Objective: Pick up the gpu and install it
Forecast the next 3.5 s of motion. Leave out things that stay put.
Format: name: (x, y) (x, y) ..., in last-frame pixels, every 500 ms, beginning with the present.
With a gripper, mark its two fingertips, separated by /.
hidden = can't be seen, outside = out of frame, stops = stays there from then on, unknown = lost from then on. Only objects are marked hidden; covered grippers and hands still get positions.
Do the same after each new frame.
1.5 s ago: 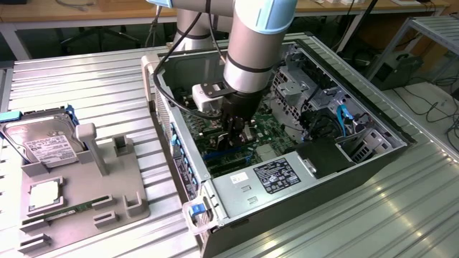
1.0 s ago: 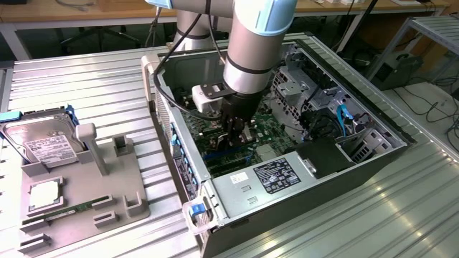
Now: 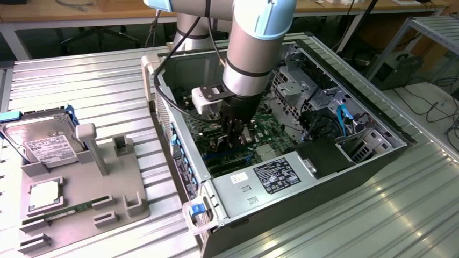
gripper: (226, 142)/(229, 148) (225, 144)/(229, 150) (225, 145)/(228, 151) (225, 146)/(228, 152) (225, 145)/(228, 152) (225, 140)/(230, 149) (227, 134)/(232, 143) (229, 129)/(234, 137)

